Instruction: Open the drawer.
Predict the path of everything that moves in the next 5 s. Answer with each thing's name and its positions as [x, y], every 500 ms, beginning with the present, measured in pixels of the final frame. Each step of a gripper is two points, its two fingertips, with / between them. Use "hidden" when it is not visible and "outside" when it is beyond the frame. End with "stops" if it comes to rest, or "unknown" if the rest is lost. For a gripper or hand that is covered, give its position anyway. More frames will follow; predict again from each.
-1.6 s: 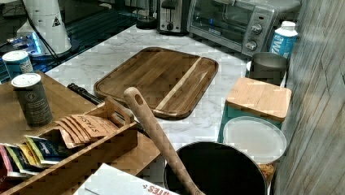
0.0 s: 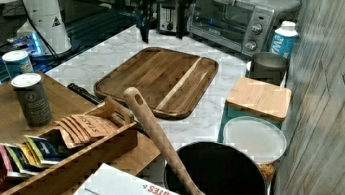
wooden drawer with black handle: [66, 135] [66, 135] [66, 135] [66, 135] [66, 135] [66, 135] [66, 135] [67, 134] [75, 130] [83, 126] [109, 112]
black robot gripper: [146, 43]/[180, 39] [119, 78]/[153, 72] [126, 88]/[160, 82] [120, 93]/[155, 87] [115, 98]/[151, 93] [112, 103]/[148, 99] [109, 109]/[145, 105] [108, 114]/[143, 110] [115, 111]/[149, 108] [121, 108]/[155, 107] [142, 95]/[172, 96]

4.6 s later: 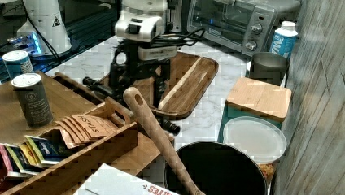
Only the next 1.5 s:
wooden drawer with black handle: [84, 125] [115, 109] [134, 99] [134, 99]
black robot gripper: [122, 107]/[156, 107] [147, 92]/[176, 94] [163, 83]/[187, 86] [163, 82]/[188, 85]

